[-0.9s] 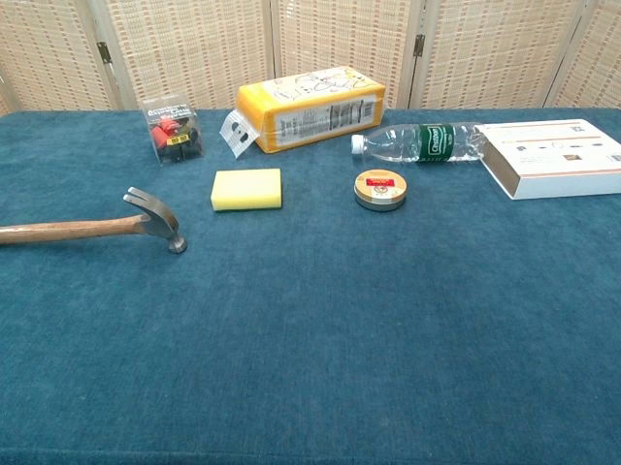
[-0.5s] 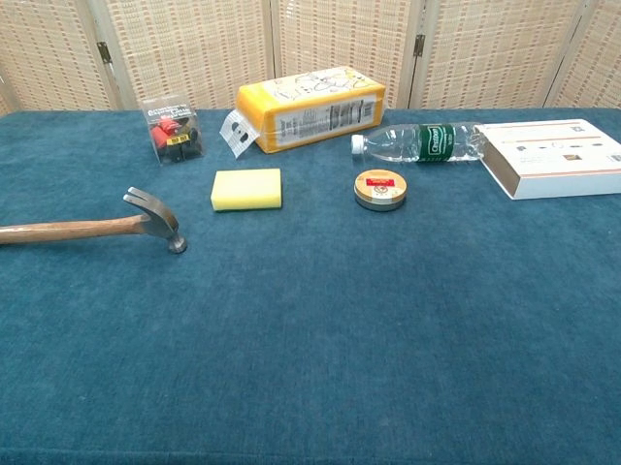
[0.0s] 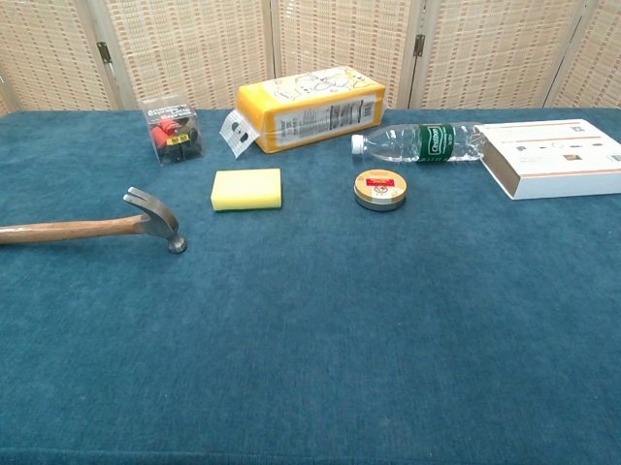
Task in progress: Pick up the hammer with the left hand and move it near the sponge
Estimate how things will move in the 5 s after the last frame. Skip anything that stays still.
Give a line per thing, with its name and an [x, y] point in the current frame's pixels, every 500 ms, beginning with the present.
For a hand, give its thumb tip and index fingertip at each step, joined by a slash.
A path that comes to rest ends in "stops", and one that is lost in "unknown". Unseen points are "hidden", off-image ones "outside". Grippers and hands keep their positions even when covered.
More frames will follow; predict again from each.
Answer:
claw hammer with wooden handle: [99, 227] [99, 227] [99, 227] [99, 227] [99, 227] [99, 227] [99, 228] [99, 228] [99, 223] [111, 170] [135, 129]
left robot hand: outside outside outside [92, 244]/[130, 197] [102, 242]/[134, 212] [103, 242]/[127, 218] [105, 240]/[122, 220] [103, 235]/[118, 222] [104, 228]/[112, 218] [121, 178]/[131, 167] [158, 141]/[172, 133]

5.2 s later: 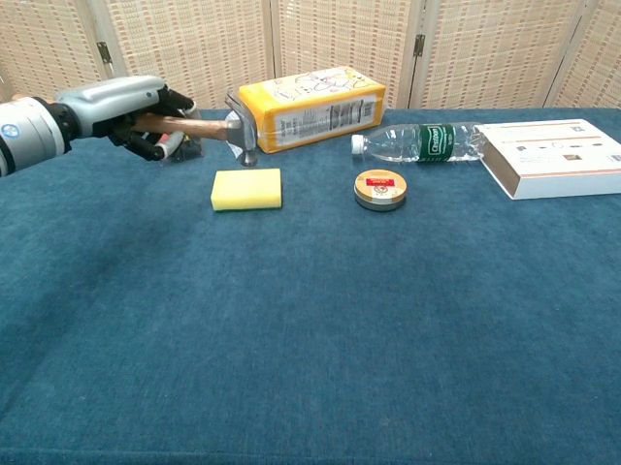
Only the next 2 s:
claw hammer with wooden handle: [149, 121] [157, 152] [146, 135] [145, 216] [141, 249]
left robot hand: [180, 135]/[196, 130] [190, 163]/[202, 157] [170, 145]/[189, 142] [141, 225]/[184, 176] [27, 188]/[44, 111]

